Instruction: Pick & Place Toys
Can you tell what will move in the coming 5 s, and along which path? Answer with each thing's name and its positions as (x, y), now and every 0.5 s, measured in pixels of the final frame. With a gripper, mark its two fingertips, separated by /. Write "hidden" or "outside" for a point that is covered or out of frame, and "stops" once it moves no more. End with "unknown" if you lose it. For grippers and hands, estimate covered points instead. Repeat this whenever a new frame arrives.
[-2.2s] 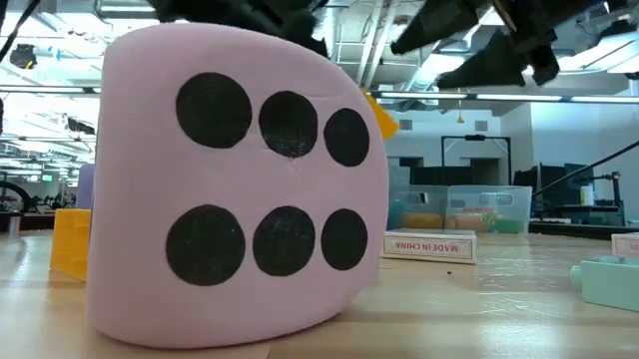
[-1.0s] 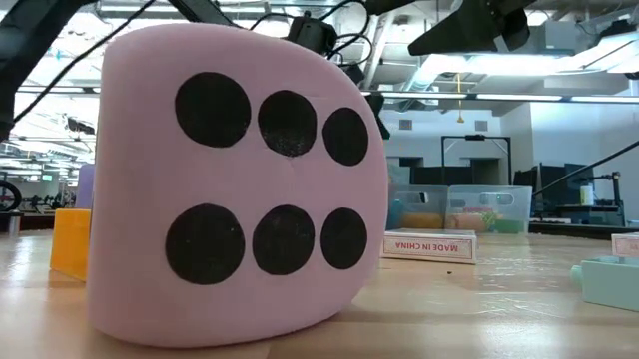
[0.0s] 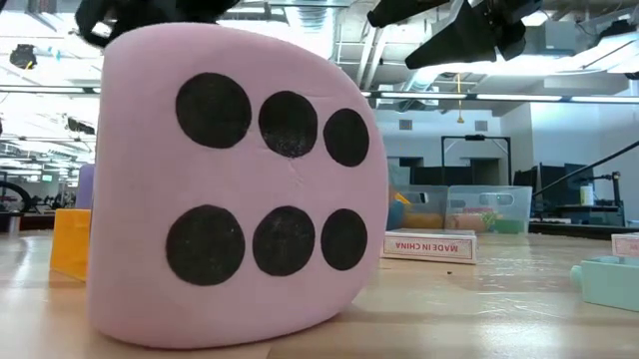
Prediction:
orange toy block: hidden hidden hidden hidden hidden hidden hidden (394, 111) (419, 179) (420, 203) (419, 205)
robot's left gripper: (269, 114)/(226, 102) (252, 193)/(205, 196) (268, 214)/(220, 223) (283, 202)/(235, 207) (275, 237)/(224, 250) (295, 214)/(277, 233) (346, 148)/(358, 148) (392, 120)/(407, 112) (396, 135)/(418, 131) (368, 111)/(373, 92) outside
robot's right gripper: (375, 23)/(407, 64) (367, 35)/(401, 71) (356, 53)/(390, 84) (356, 52)/(390, 84) (355, 51)/(390, 83) (354, 48)/(392, 84) outside/(408, 8) outside/(408, 1) outside outside/(407, 1) outside/(390, 48)

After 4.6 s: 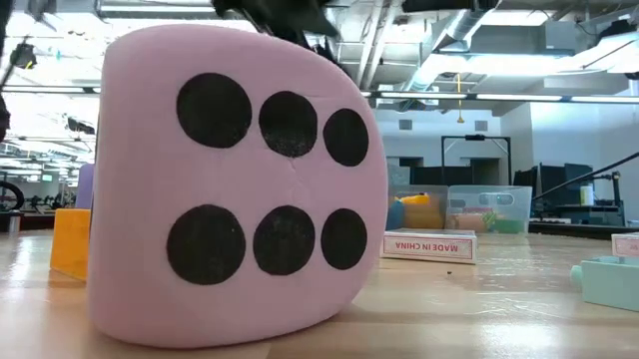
robot's left gripper: (351, 80)/(343, 46) outside (246, 40)/(238, 1) (263, 61)/(268, 33) (266, 64)/(272, 37) (266, 64)/(272, 37) (267, 61)/(274, 33) (268, 58)/(275, 30) (269, 57)/(276, 27) stops
robot's right gripper: outside/(403, 8) (370, 15)/(395, 71) (372, 129)/(413, 167) (370, 140)/(413, 175) (368, 140)/(412, 174) (367, 140)/(411, 174) (359, 131)/(404, 169) (403, 127)/(443, 149) (468, 111)/(509, 135) (450, 77)/(487, 114) (416, 71)/(452, 104)

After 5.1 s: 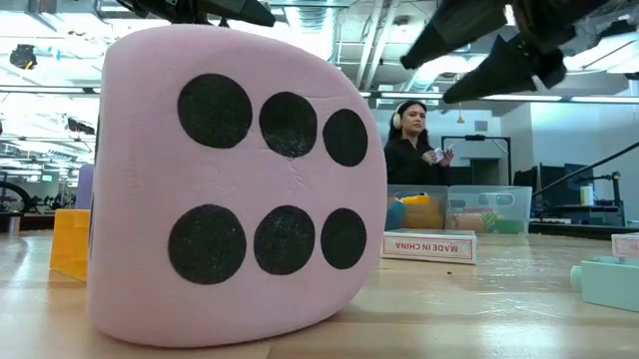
robot's left gripper: (270, 54)/(277, 25) (277, 35)/(285, 0) (283, 15)/outside (280, 24)/outside (280, 27)/outside (276, 39)/(284, 4) (275, 43)/(282, 10) (276, 55)/(276, 21) (329, 81)/(331, 67) (347, 119)/(348, 119) (438, 166)/(438, 166)
robot's right gripper: (407, 66)/(443, 99) (413, 72)/(449, 103) (452, 77)/(484, 100) (489, 149)/(524, 162) (474, 140)/(488, 168) (446, 174)/(464, 206) (431, 211)/(449, 232) (422, 202)/(439, 223) (440, 212)/(454, 230) (457, 228)/(472, 240) (476, 184)/(476, 203)

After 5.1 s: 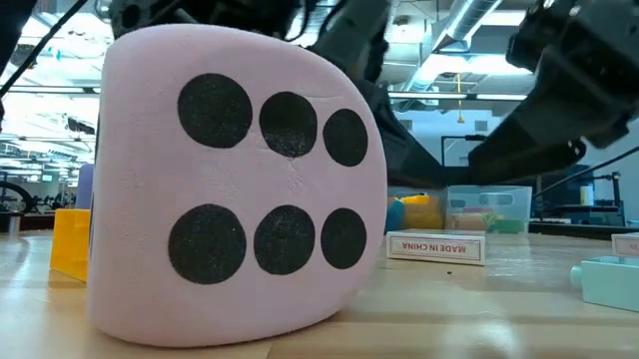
white and red card box: (436, 246) (427, 245) (371, 237) (355, 236) (355, 236) (355, 236) (359, 237) (361, 239) (356, 239) (352, 239) hidden
robot's left gripper: (445, 178)/(445, 178) (398, 242)/(398, 242) (328, 231)/(328, 231) (315, 227)/(315, 227) (327, 219)/(327, 219) (333, 215)/(333, 215) (302, 243)/(302, 243) (283, 256)/(283, 256) (287, 214)/(287, 214) (289, 222)/(289, 222) (285, 225)/(285, 225)
robot's right gripper: (477, 161)/(477, 184) (483, 142)/(481, 170) (483, 141)/(481, 170) (425, 164)/(430, 164) (401, 198)/(410, 197) (389, 204)/(389, 204) (379, 246)/(380, 246) (397, 251)/(397, 251) (404, 252)/(404, 252) (380, 237)/(380, 237) (373, 236)/(373, 236)

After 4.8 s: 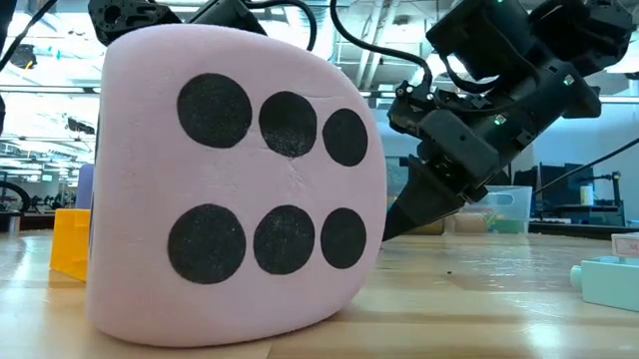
robot's left gripper: (287, 225)/(287, 225) (284, 225)/(284, 225) (286, 225)/(286, 225) (287, 225)/(287, 225) (289, 225)/(289, 225) (292, 223)/(292, 223) (293, 222)/(293, 222) (293, 222)/(293, 222) (293, 222)/(293, 222) (289, 89)/(289, 89) (261, 19)/(261, 19)
robot's right gripper: (376, 236)/(376, 236) (371, 234)/(371, 234) (374, 206)/(380, 212) (381, 229)/(391, 235) (382, 216)/(406, 224) (402, 204)/(422, 219) (366, 232)/(387, 240) (338, 251)/(366, 245) (342, 253)/(366, 249) (337, 181)/(364, 189) (343, 147)/(370, 155)

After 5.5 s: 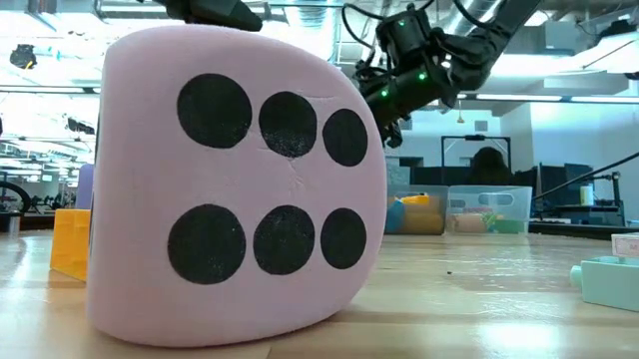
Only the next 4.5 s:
robot's left gripper: (264, 30)/(264, 30) (261, 35)/(261, 35) (262, 16)/(262, 15) (297, 29)/(294, 6) (316, 55)/(314, 13) (316, 54)/(314, 11) (315, 57)/(312, 14) (310, 68)/(306, 27) (309, 69)/(306, 30) (305, 77)/(301, 39)
robot's right gripper: (313, 130)/(340, 144) (289, 108)/(310, 127) (350, 11)/(371, 57) outside/(398, 60) (553, 103)/(483, 103) outside outside outside outside/(588, 231) outside/(608, 235)

